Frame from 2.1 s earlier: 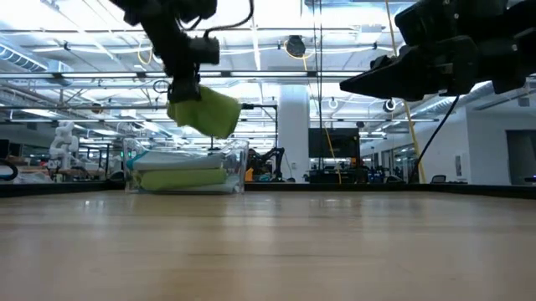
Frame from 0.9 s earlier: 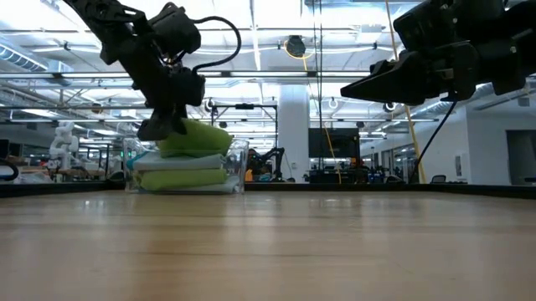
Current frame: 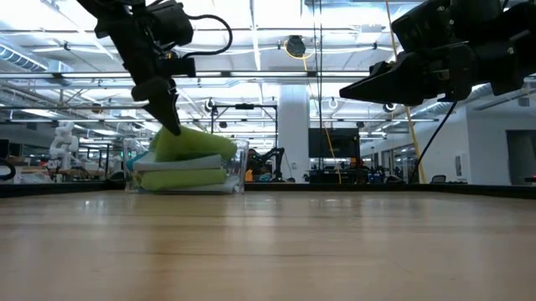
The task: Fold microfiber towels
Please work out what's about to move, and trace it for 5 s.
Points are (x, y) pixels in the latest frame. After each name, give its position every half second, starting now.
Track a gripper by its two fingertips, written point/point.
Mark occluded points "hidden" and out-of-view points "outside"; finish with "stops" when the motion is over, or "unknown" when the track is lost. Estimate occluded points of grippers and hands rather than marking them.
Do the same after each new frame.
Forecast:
folded green microfiber towel: (192, 144) (185, 142) (184, 145) (184, 147) (184, 149) (189, 139) (191, 133) (178, 143) (173, 148) stops
robot's left gripper: (180, 132)/(178, 134) (166, 129)/(165, 130) (160, 131)/(161, 132) (174, 104)/(178, 101) (169, 138)/(175, 139) (171, 140)/(172, 140) (175, 121)/(175, 122) (160, 140)/(159, 143) (169, 118)/(171, 121) (175, 144)/(176, 145) (190, 128)/(191, 129)

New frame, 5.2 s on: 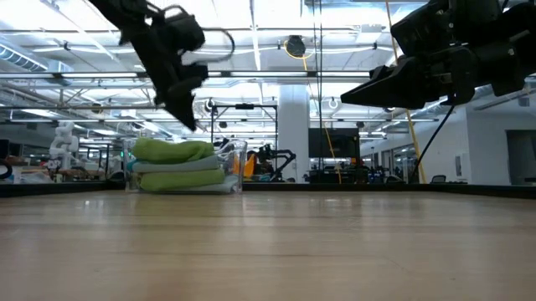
robot's left gripper: (194, 128)/(195, 128) (191, 163)/(192, 163) (152, 138)/(153, 138) (153, 139)/(153, 139) (166, 87)/(166, 87) (160, 87)/(160, 87) (149, 95)/(149, 94) (148, 85)/(148, 85) (140, 82)/(140, 82) (133, 84)/(133, 84) (117, 76)/(116, 75)
robot's right gripper: (349, 98)/(342, 99) (350, 100)/(343, 100) (351, 104)/(344, 105) (350, 100)/(343, 101) (355, 69)/(354, 69) (374, 72)/(374, 72) (390, 84)/(390, 84) (406, 94)/(406, 94) (419, 82)/(419, 82) (424, 81)/(424, 81) (424, 81)/(424, 81)

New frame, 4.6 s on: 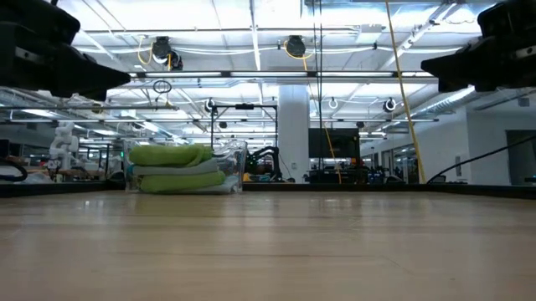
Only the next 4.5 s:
robot's left gripper: (129, 80)/(129, 79) (115, 72)/(115, 72) (111, 50)/(111, 50) (117, 61)/(117, 61) (123, 65)/(122, 64) stops

